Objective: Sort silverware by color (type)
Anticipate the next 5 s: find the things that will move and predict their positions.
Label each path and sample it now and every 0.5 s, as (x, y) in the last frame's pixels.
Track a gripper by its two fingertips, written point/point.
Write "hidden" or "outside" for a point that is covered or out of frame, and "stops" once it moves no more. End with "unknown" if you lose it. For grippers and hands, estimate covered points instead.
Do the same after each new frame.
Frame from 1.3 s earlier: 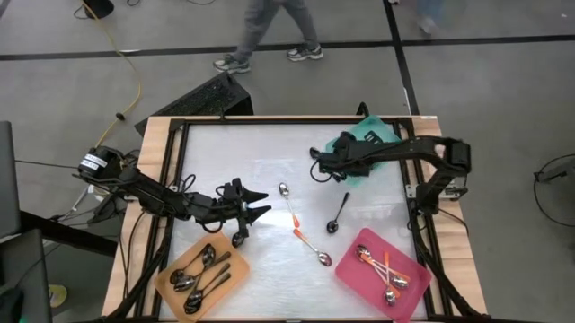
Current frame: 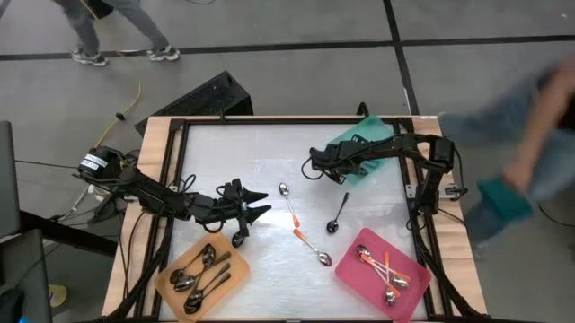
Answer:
robot's right gripper: (350, 156)/(352, 153) (345, 153)/(350, 147) (344, 169)/(349, 163) (331, 202)/(335, 194) (302, 223)/(305, 214) (287, 212)/(291, 206) (283, 211)/(288, 205) (283, 206)/(288, 200) stops

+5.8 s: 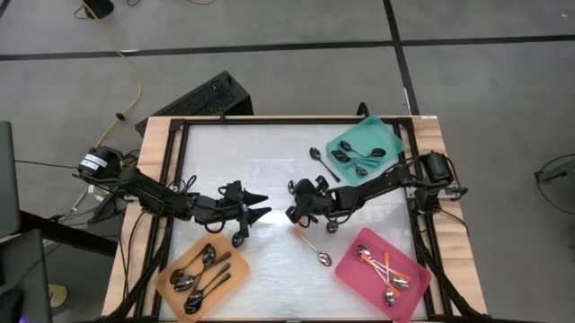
orange-handled silver spoon: (297, 202) (296, 202) (297, 199) (298, 197) (299, 195) (314, 190) (339, 215) (363, 254) (376, 271) (374, 274) (374, 278)
robot's right gripper: (291, 194)/(292, 193) (289, 203)/(296, 196) (292, 201)/(297, 197) (297, 201)/(297, 200) (297, 190)/(297, 190) (309, 183)/(310, 183) (334, 209)/(335, 209) (366, 262)/(366, 261) (372, 276)/(372, 276) (369, 275)/(371, 274) (367, 277)/(370, 274)

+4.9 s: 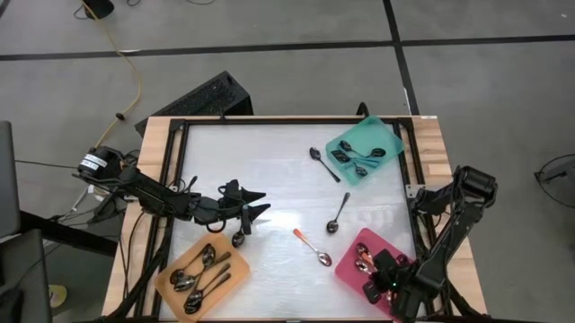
black spoon: (338, 215) (338, 215) (338, 215) (338, 215) (338, 215) (337, 215) (337, 215) (330, 212) (323, 210) (313, 208) (292, 211)
robot's right gripper: (367, 277)/(371, 274) (353, 241)/(355, 237) (338, 217)/(339, 210) (337, 207)/(337, 195) (341, 213)/(338, 203) (340, 221)/(335, 213) (341, 221)/(337, 214) (340, 215)/(338, 213) (335, 214)/(335, 213) (309, 207)/(309, 207) (288, 214)/(288, 214)

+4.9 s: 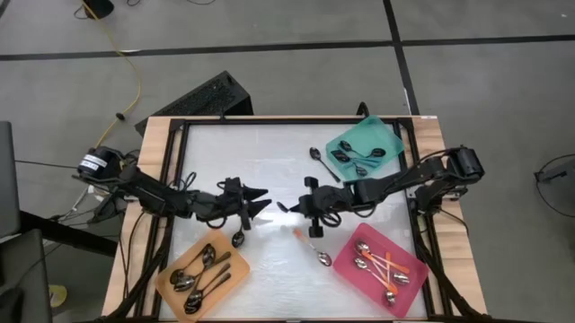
black spoon: (295, 211) (281, 214) (251, 235) (220, 257) (218, 257) (216, 257) (215, 259) stops
robot's left gripper: (268, 191)/(271, 200) (270, 182)/(272, 187) (250, 152)/(252, 157) (236, 144)/(238, 149) (235, 143)/(237, 148) (234, 139)/(236, 143) (234, 140)/(236, 144) (233, 141)/(236, 145) (233, 140)/(236, 144) (233, 141)/(236, 146) (235, 157)/(239, 161)
robot's right gripper: (291, 211)/(291, 211) (277, 215)/(277, 214) (245, 233)/(245, 233) (215, 259)/(215, 259) (212, 277)/(211, 277) (213, 264)/(213, 264) (213, 266)/(213, 266) (214, 266)/(212, 263) (212, 261)/(209, 255) (255, 219)/(255, 212) (303, 216)/(304, 209)

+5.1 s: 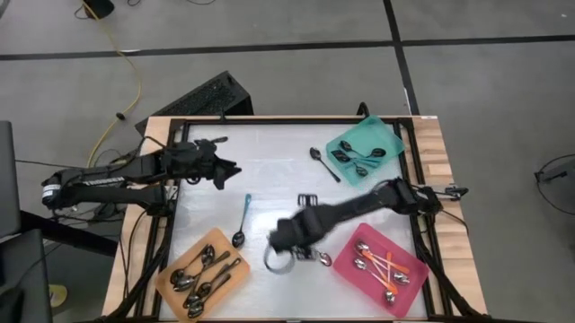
blue-handled dark spoon: (242, 223) (242, 223) (242, 223) (242, 223) (242, 223) (242, 223) (242, 223) (242, 222) (243, 220) (257, 211) (283, 197)
robot's left gripper: (236, 162)/(240, 167) (245, 189)/(250, 195) (243, 206)/(249, 211) (248, 207)/(253, 214) (253, 206)/(259, 213) (256, 200)/(261, 208) (241, 198)/(250, 211) (234, 208)/(245, 219) (239, 212)/(244, 217) (254, 211)/(254, 211) (285, 195)/(285, 195)
robot's right gripper: (305, 226)/(306, 219) (317, 252)/(317, 245) (316, 251)/(316, 244) (316, 251)/(317, 244) (316, 251)/(317, 243) (316, 249)/(317, 242) (316, 247)/(317, 240) (315, 245)/(315, 238) (313, 244)/(315, 237) (311, 240)/(312, 233) (312, 227)/(314, 219)

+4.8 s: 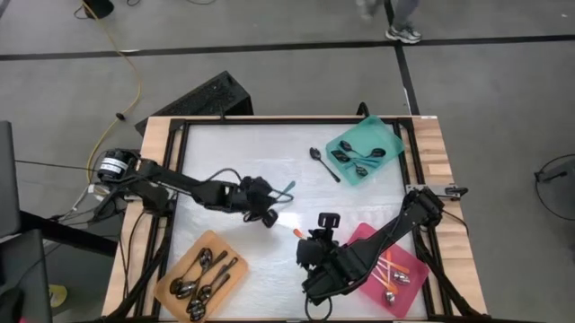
blue-handled dark spoon: (274, 201) (297, 192) (299, 191) (301, 190) (302, 191) (302, 192) (303, 191) (328, 179) (347, 165) (348, 157) (348, 156)
robot's left gripper: (274, 201)/(274, 201) (299, 193)/(299, 193) (305, 188)/(305, 188) (305, 187)/(305, 187) (304, 192)/(304, 192) (304, 194)/(304, 194) (304, 194)/(304, 194) (305, 189)/(306, 196) (301, 182)/(304, 193) stops
robot's right gripper: (310, 235)/(311, 228) (332, 200)/(336, 192) (361, 187)/(365, 180) (349, 184)/(356, 178) (312, 189)/(321, 176) (292, 192)/(297, 178) (296, 187)/(297, 186) (314, 167)/(315, 166) (364, 141)/(365, 141) (361, 137)/(362, 137) (365, 137)/(366, 136)

